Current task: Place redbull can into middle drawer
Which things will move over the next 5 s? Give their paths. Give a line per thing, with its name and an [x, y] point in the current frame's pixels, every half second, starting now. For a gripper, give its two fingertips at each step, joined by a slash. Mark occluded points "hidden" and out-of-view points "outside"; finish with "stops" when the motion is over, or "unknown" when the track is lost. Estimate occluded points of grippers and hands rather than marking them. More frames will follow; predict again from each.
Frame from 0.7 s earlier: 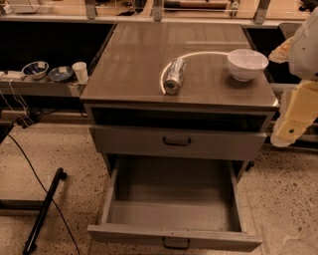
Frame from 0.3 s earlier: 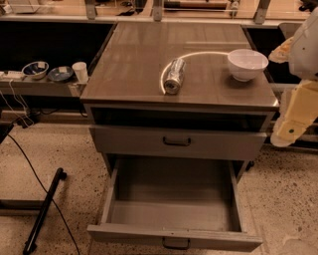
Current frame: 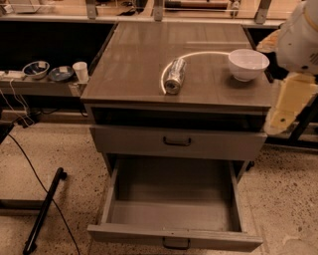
silver Red Bull can: [175, 76] [175, 76] [175, 76] [175, 76] [175, 76] [175, 76] [175, 76] [173, 75] [187, 68] [214, 63] [225, 70]
robot gripper: [257, 48]/[268, 131] [236, 36]/[258, 115] [224, 29]/[253, 105] [210, 29]/[245, 96] [180, 40]/[225, 86] [157, 53]/[210, 83] [153, 77]/[190, 92] [158, 81]/[182, 89] [171, 70]/[190, 83] [195, 59]/[213, 80] [205, 63]/[222, 85]

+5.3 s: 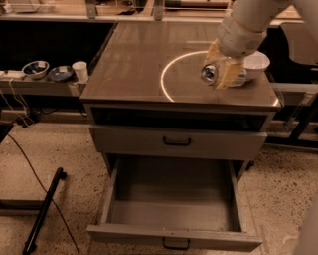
silver Red Bull can: [224, 76] [232, 108] [240, 139] [235, 140] [224, 148] [214, 157] [209, 153] [203, 168] [197, 184] [194, 189] [194, 198]
robot gripper: [205, 67]/[219, 88] [213, 97]/[224, 119] [222, 127]/[229, 149] [219, 128]/[224, 149] [213, 133]/[215, 154] [209, 143]/[206, 161] [205, 141]/[201, 157] [200, 156]/[196, 172] [193, 171]/[190, 188] [190, 177]/[187, 193] [190, 186]/[187, 201]

